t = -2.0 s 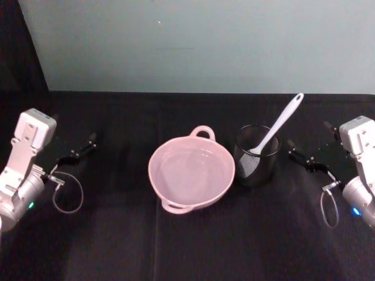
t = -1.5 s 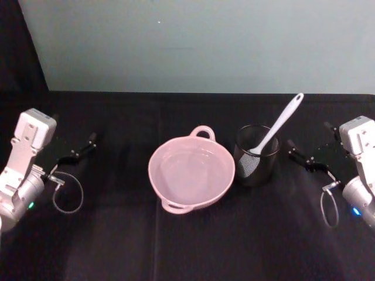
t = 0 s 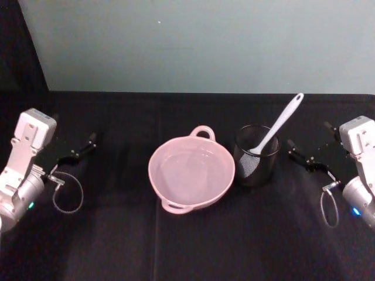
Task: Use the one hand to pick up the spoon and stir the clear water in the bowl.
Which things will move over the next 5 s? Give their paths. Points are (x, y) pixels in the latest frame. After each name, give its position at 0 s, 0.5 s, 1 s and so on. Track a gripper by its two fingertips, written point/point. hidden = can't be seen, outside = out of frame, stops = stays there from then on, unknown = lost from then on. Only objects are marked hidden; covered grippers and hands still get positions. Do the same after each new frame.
white silicone spoon: (270, 136) (270, 136) (270, 136) (270, 136) (270, 136) (270, 136) (270, 136) (270, 133) (269, 128) (267, 120) (262, 105)
robot's right gripper: (290, 144)/(324, 126) (302, 149)/(339, 132) (287, 122)/(320, 116) (290, 98)/(311, 106) (286, 91)/(304, 102) (283, 88)/(303, 99) (286, 90)/(299, 97) (297, 96)/(300, 98) (290, 81)/(292, 82) (270, 70)/(272, 69) (259, 57)/(262, 55)

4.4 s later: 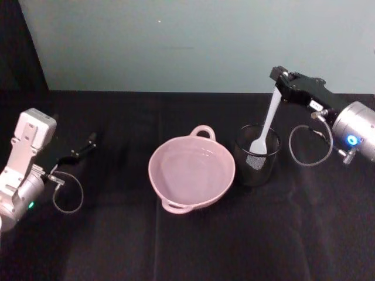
white silicone spoon: (267, 123) (265, 109) (253, 92) (224, 98) (205, 105) (202, 112) (198, 119) (192, 121) (183, 121) (186, 123) (191, 132)
robot's right gripper: (272, 73)/(275, 72) (259, 62)/(262, 60) (247, 36)/(249, 35) (205, 39)/(208, 37) (194, 53)/(196, 51) (194, 52)/(197, 50) (194, 66)/(196, 64) (168, 85)/(170, 83) (156, 84)/(158, 82) (177, 73)/(179, 71) (181, 89)/(183, 87)

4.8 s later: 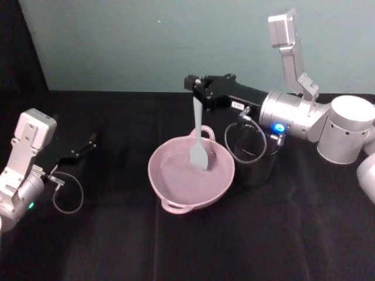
white silicone spoon: (198, 126) (180, 139) (171, 129) (176, 131) (180, 134) (185, 136) (190, 132) (196, 127) (196, 124) (190, 122) (185, 119)
robot's right gripper: (186, 84)/(188, 82) (168, 94)/(170, 92) (156, 85)/(158, 83) (180, 75)/(182, 73) (191, 85)/(193, 83) (172, 92)/(174, 90) (156, 83)/(158, 82) (178, 75)/(180, 73) (186, 87)/(188, 85) (166, 91)/(167, 89) (166, 78)/(168, 76)

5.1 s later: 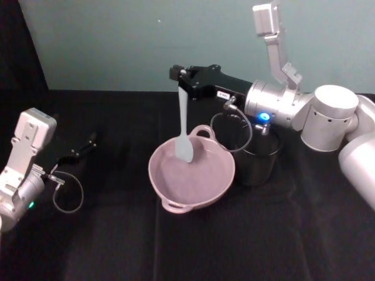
white silicone spoon: (183, 119) (182, 128) (181, 136) (175, 134) (184, 124) (198, 127) (190, 125) (181, 124) (193, 120) (201, 131) (183, 138)
robot's right gripper: (171, 74)/(173, 73) (193, 79)/(195, 77) (178, 94)/(180, 93) (159, 90)/(161, 88) (172, 78)/(174, 76) (192, 85)/(194, 83) (179, 96)/(181, 94) (163, 85)/(165, 83) (184, 73)/(186, 71) (195, 85)/(198, 83) (171, 96)/(173, 94)

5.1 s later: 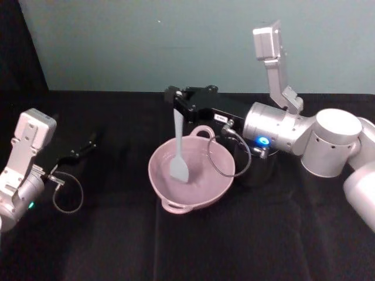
white silicone spoon: (179, 139) (184, 128) (194, 119) (199, 109) (217, 105) (243, 104) (270, 104) (268, 120) (268, 126) (264, 129) (262, 132)
robot's right gripper: (166, 95)/(168, 93) (165, 82)/(167, 80) (186, 80)/(188, 78) (186, 72)/(188, 71) (226, 31)/(228, 29) (263, 29)/(266, 28) (273, 52)/(276, 50) (273, 72)/(276, 71) (276, 78)/(278, 78) (274, 82)/(276, 82) (276, 86)/(278, 86)

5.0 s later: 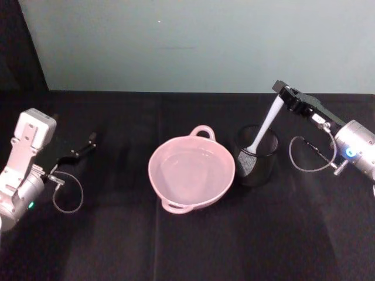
robot's right gripper: (276, 86)/(278, 86) (279, 88)/(286, 90) (276, 94)/(291, 97) (283, 109)/(303, 112) (305, 127)/(331, 129) (302, 136)/(335, 127) (286, 124)/(317, 108) (280, 130)/(311, 115) stops

